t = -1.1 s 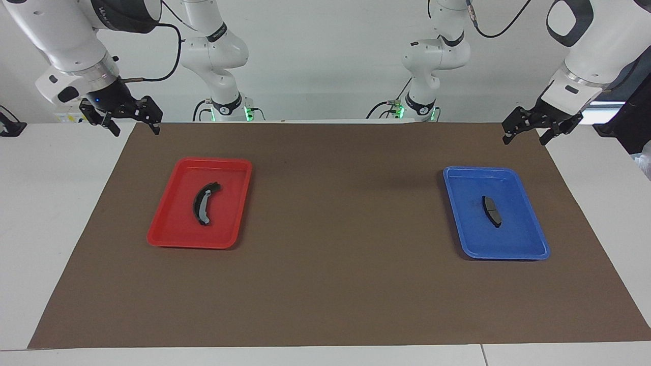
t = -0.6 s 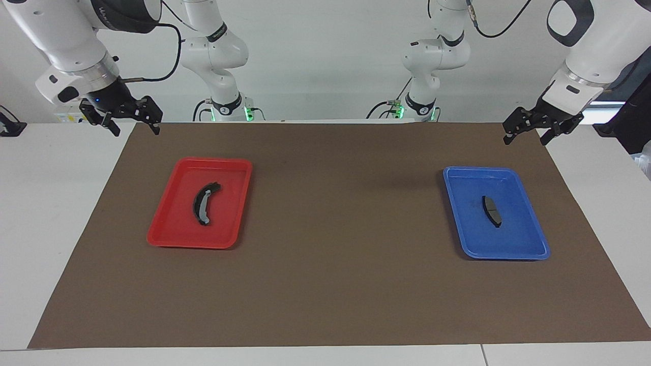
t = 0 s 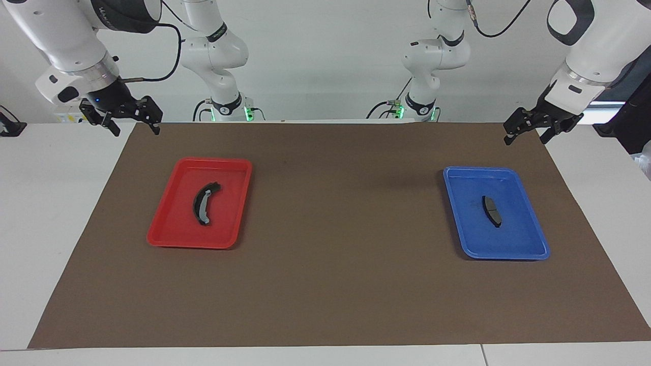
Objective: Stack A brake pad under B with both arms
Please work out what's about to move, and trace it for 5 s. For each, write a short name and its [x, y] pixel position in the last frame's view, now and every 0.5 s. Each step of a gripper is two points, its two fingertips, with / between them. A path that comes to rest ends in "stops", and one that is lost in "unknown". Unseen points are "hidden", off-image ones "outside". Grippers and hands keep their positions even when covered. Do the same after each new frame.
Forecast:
curved black and grey brake shoe: [205, 203] [205, 203] [205, 203] [205, 203] [205, 203] [203, 201] [197, 196] [170, 159] [168, 154] [172, 158] [177, 159]
small dark brake pad: [491, 210] [491, 210] [491, 210] [491, 210] [491, 210] [489, 209] [483, 205] [424, 208] [377, 209] [361, 210] [359, 210]
robot's left gripper: [510, 142]/[543, 140] [509, 150]/[543, 150] [500, 176]/[532, 177] [493, 205]/[521, 205] [485, 211]/[509, 210] [487, 211]/[498, 210] [481, 203]/[493, 203] [420, 208]/[432, 208] [368, 209]/[379, 209] [353, 211]/[364, 211] [350, 212]/[376, 212]
robot's right gripper: [118, 133]/[156, 132] [121, 138]/[159, 136] [162, 174]/[194, 173] [182, 201]/[211, 201] [188, 205]/[213, 205] [193, 206]/[207, 205] [190, 200]/[203, 200] [158, 155]/[174, 154] [157, 153]/[173, 151] [162, 160]/[178, 157] [164, 159]/[179, 157]

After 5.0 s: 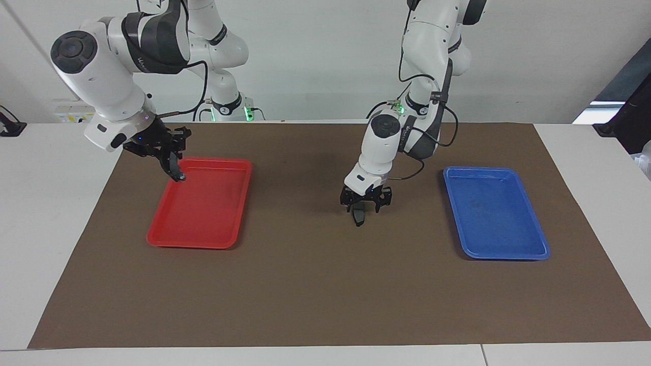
curved black and grey brake shoe: [174, 159] [250, 170] [342, 191] [355, 202] [359, 205] stops
robot's left gripper: [349, 211]/[375, 211] [410, 212]/[439, 210] [480, 188]/[511, 186] [523, 150]/[556, 147] [517, 147]/[550, 145] stops
robot's right gripper: [164, 159]/[179, 157] [239, 172]/[254, 170] [333, 196]/[346, 195] [348, 208]/[360, 207] [350, 209]/[362, 208] [348, 210]/[360, 209] [348, 210]/[360, 209] [345, 209]/[372, 205] [304, 196]/[335, 196] [185, 156]/[221, 158] [136, 141]/[173, 142]

